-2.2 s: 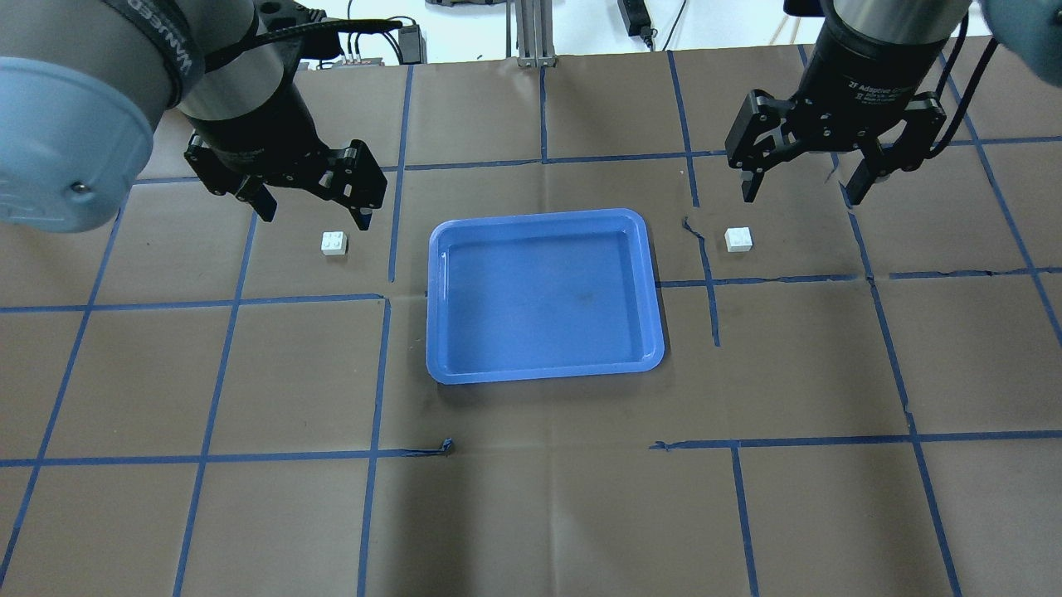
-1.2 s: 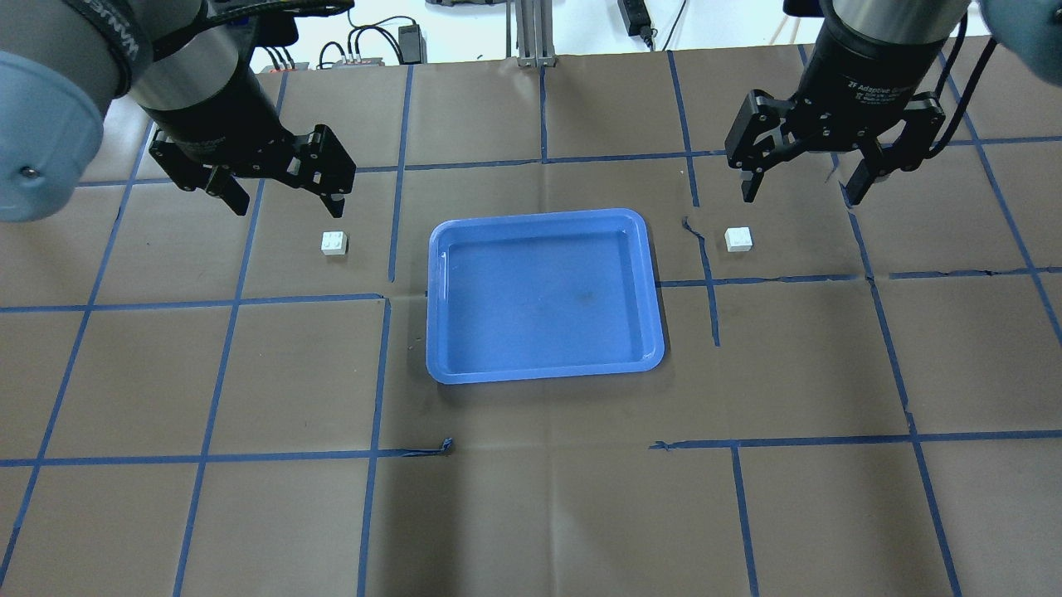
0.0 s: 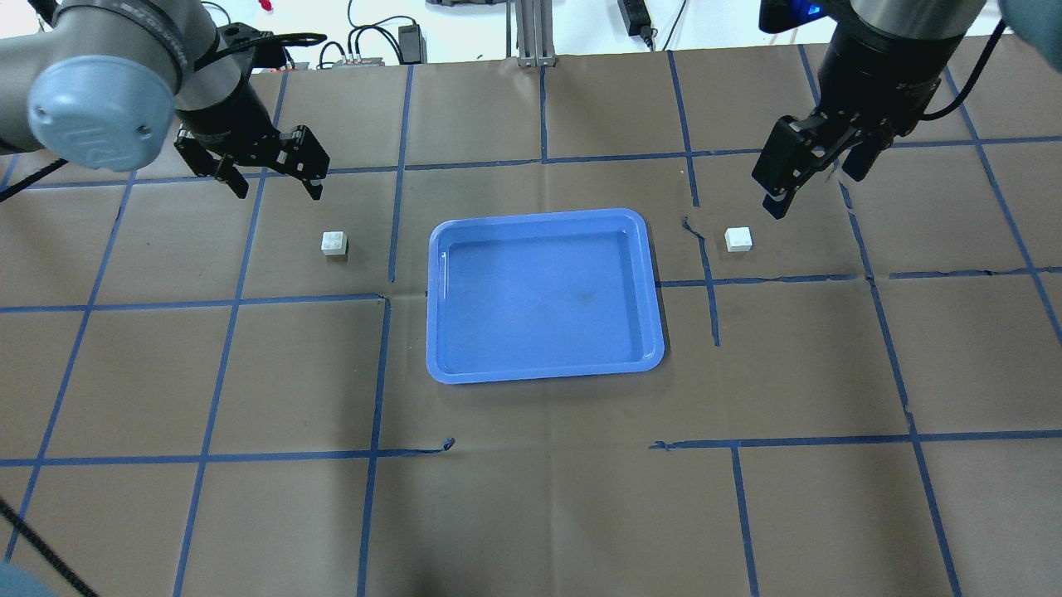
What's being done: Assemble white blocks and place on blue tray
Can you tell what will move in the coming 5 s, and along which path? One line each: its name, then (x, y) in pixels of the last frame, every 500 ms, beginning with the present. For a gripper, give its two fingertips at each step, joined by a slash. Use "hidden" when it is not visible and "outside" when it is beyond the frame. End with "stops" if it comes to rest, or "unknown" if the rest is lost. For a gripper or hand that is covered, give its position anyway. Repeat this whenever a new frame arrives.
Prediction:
small white block: (334, 244) (334, 244) (334, 244) (334, 244) (334, 237) (343, 228) (385, 229) (484, 257) (529, 293) (537, 303) (538, 305)
robot's left gripper: (250, 193)/(317, 193) (286, 198)/(343, 197) (306, 232)/(359, 231) (318, 243)/(360, 242) (329, 237)/(348, 237) (339, 225)/(358, 229) (414, 226)/(427, 239) (487, 246)/(491, 264) (530, 280)/(532, 299) (537, 291)/(539, 311) (538, 295)/(541, 314)
robot's right gripper: (778, 210)/(847, 174) (834, 168)/(851, 106) (855, 153)/(845, 90) (842, 171)/(829, 114) (792, 221)/(778, 167) (770, 256)/(754, 207) (759, 261)/(744, 212) (755, 261)/(741, 213) (750, 260)/(739, 220) (747, 253)/(739, 225) (745, 245)/(740, 227)

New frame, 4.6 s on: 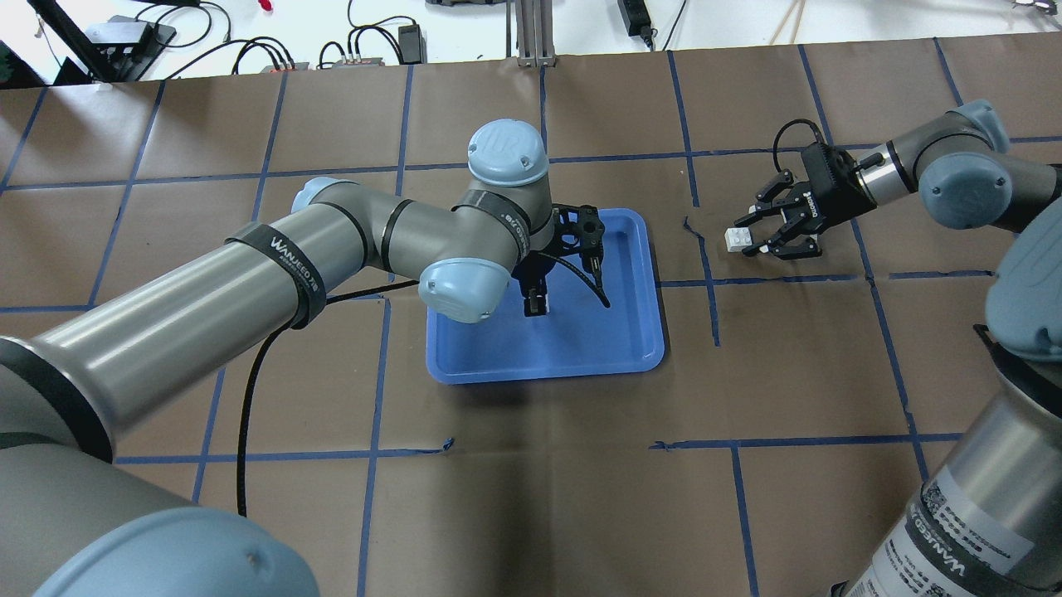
small white block: (738, 239) (738, 234) (746, 217) (710, 227) (644, 249) (589, 268) (577, 287) (569, 297) (565, 301) stops
robot's left gripper: (537, 292)/(539, 312) (538, 295)/(542, 315) (533, 261)/(543, 313) (479, 232)/(498, 292) (386, 218)/(432, 275) (307, 197)/(388, 214) (278, 191)/(363, 196) (274, 189)/(359, 193) (272, 186)/(358, 190) (269, 179)/(355, 183) (268, 179)/(353, 182)
robot's right gripper: (746, 251)/(739, 226) (746, 243)/(741, 225) (755, 221)/(750, 201) (720, 241)/(716, 221) (645, 259)/(643, 238) (591, 281)/(591, 260) (579, 300)/(579, 280) (571, 310)/(571, 289) (569, 313)/(569, 292) stops

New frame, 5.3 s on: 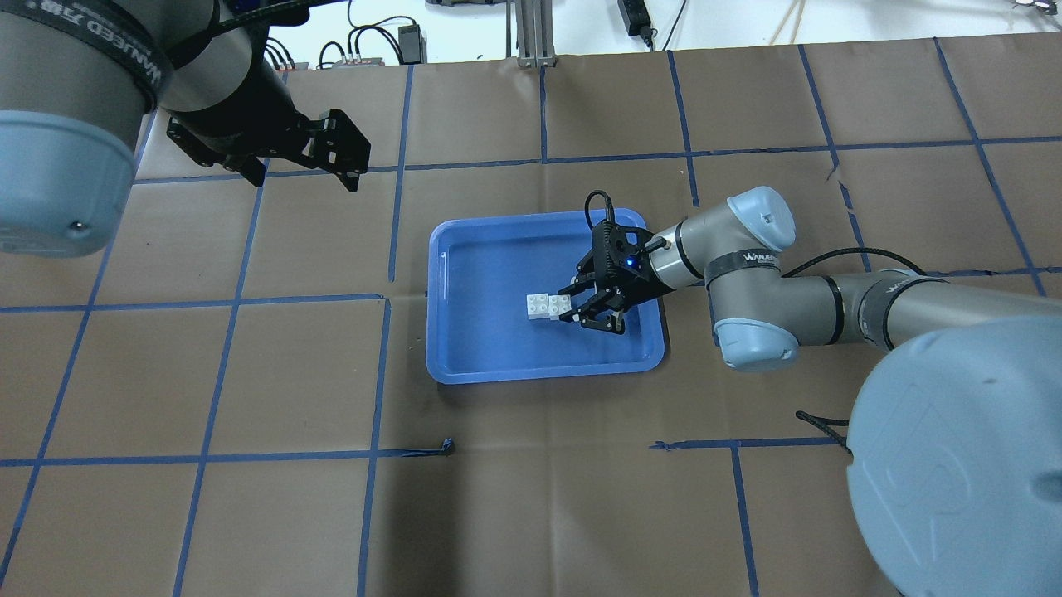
robot's left gripper: (267, 179)/(352, 183) (265, 179)/(351, 183) (250, 194)/(339, 198) (248, 201)/(337, 204) (247, 201)/(336, 205) stops
robot's right gripper: (564, 317)/(564, 297) (564, 315)/(563, 295) (564, 315)/(564, 295) (564, 316)/(564, 295) (565, 320)/(565, 291) (566, 322)/(566, 286) (573, 307)/(580, 256) (606, 278)/(628, 232) (651, 237)/(696, 205) (711, 216)/(779, 200) (764, 213)/(854, 210)

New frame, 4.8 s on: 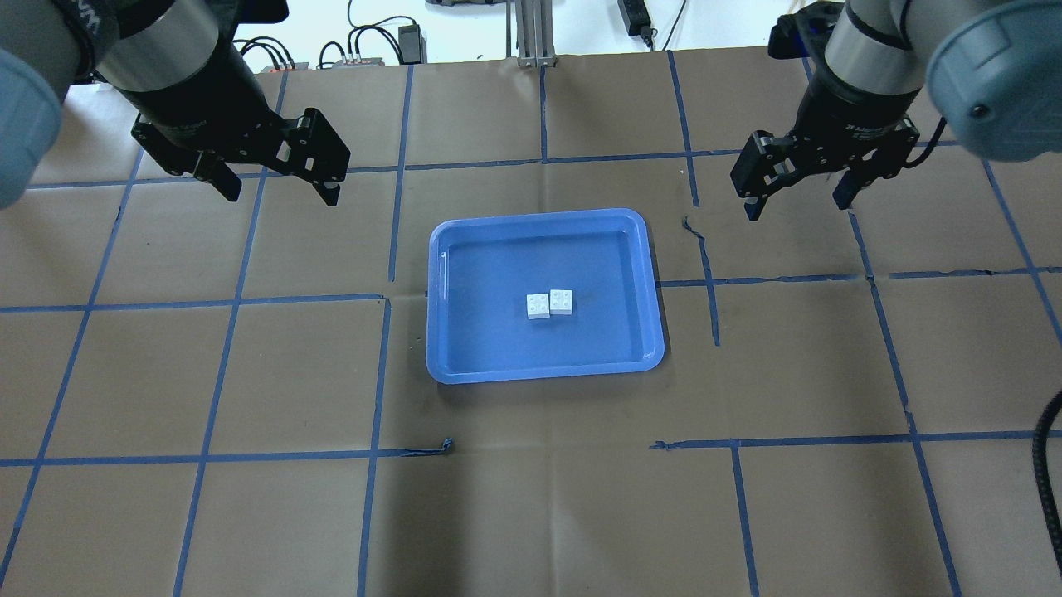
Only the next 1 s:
robot's right gripper: (749, 214)/(829, 204) (752, 209)/(847, 211) (733, 190)/(827, 193)

